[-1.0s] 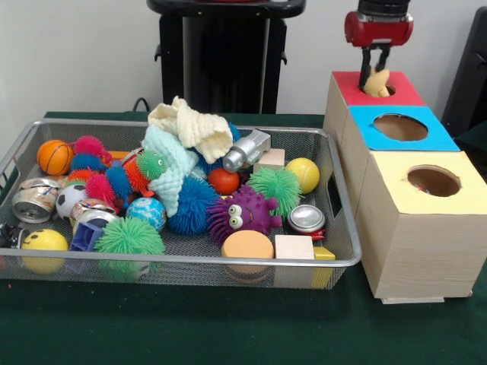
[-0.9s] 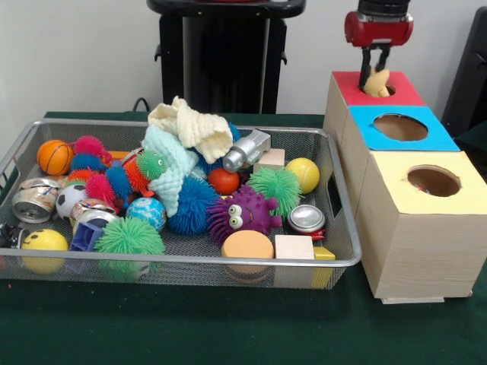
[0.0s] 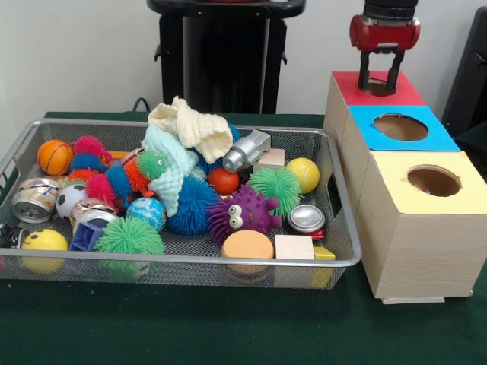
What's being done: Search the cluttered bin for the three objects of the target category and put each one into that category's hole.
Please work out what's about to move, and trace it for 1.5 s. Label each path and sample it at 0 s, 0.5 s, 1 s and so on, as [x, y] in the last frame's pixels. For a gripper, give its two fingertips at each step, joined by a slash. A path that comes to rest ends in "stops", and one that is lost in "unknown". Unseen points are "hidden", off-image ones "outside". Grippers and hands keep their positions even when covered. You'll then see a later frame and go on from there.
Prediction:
gripper: [381, 90]/[363, 90] [375, 68]/[351, 68] [343, 66]/[318, 65] [301, 77]/[275, 76]

